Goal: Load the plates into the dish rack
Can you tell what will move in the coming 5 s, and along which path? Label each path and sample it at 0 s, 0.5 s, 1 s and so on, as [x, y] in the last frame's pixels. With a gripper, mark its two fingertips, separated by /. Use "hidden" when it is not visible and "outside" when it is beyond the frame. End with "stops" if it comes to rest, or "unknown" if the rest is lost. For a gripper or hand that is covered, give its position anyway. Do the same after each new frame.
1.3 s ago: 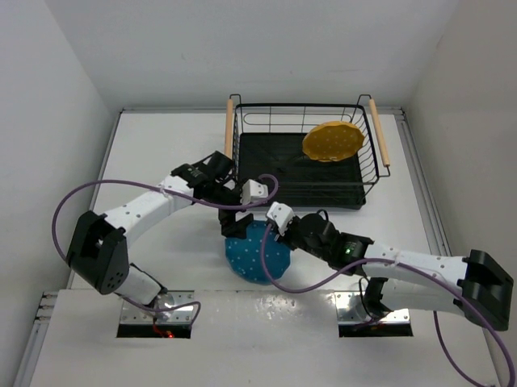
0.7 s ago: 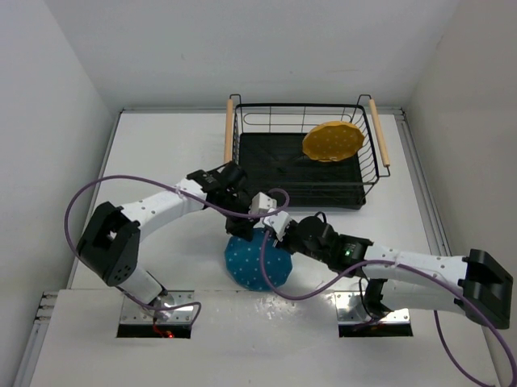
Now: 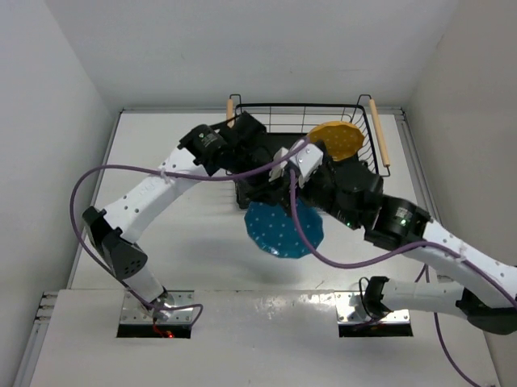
blue polka-dot plate: [284, 227] [308, 144] [303, 140] [301, 140] [324, 155] [325, 153] [331, 153] [336, 153] stops
robot's left gripper: [277, 198]/[276, 204] [298, 124]/[300, 129] [287, 121]/[290, 125] [288, 117]/[290, 121] [318, 136]/[319, 141] [318, 133]/[320, 138] [325, 130]/[327, 135] [327, 133]/[328, 138] [324, 134]/[326, 139] [323, 135]/[325, 141] [318, 138]/[323, 153]
robot's right gripper: [271, 185]/[296, 156] [305, 117]/[342, 98] [324, 112]/[359, 95] [374, 115]/[411, 117] [385, 118]/[412, 129] [375, 119]/[400, 127] [368, 126]/[392, 133] [369, 125]/[393, 131] [366, 129]/[390, 135] stops

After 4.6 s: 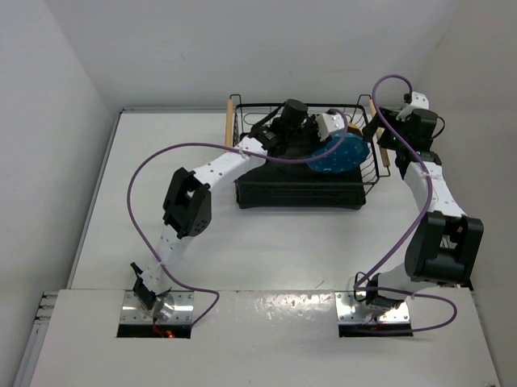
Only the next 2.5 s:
robot's left gripper: [321, 137]/[324, 145] [318, 134]/[324, 152] [317, 139]/[323, 160] [304, 117]/[312, 139] [174, 77]/[200, 91] [142, 178]/[168, 184]
robot's right gripper: [366, 129]/[390, 134] [366, 128]/[390, 134] [365, 129]/[389, 134] [369, 121]/[395, 127] [411, 118]/[437, 134] [406, 175]/[428, 199]

